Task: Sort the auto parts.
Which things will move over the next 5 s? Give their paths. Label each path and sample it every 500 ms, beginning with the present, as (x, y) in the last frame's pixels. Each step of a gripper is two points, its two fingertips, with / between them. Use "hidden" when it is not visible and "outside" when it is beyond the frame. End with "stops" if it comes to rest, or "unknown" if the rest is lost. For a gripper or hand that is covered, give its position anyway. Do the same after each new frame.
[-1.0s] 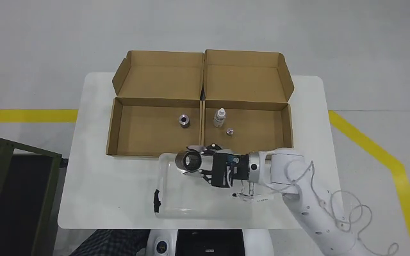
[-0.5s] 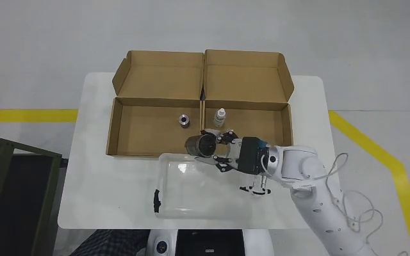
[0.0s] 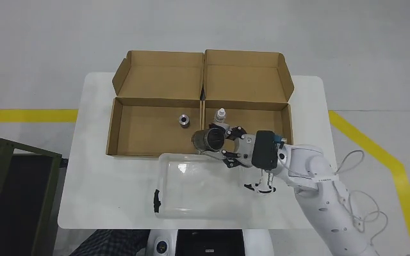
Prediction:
dark metal cylindrical sleeve: (208, 140) (206, 138) (200, 135) (190, 133) (186, 134) (183, 135) stops
robot's right gripper: (203, 150)/(209, 128) (203, 148)/(209, 127) (194, 143)/(200, 124) (183, 141)/(188, 124) (179, 138)/(183, 123) (178, 140)/(181, 126) (178, 143)/(181, 128) (179, 143)/(182, 129) (180, 146)/(184, 127) (173, 143)/(177, 120) (186, 139)/(199, 105)

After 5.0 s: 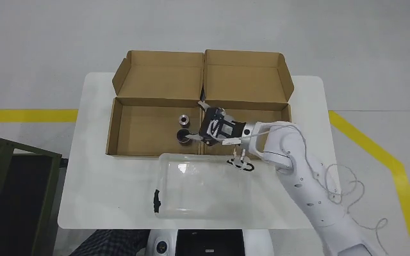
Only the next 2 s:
robot's right gripper: (186, 139)/(199, 105) (221, 140)/(249, 100) (255, 146)/(294, 115) (277, 153)/(321, 125) (281, 152)/(326, 126)

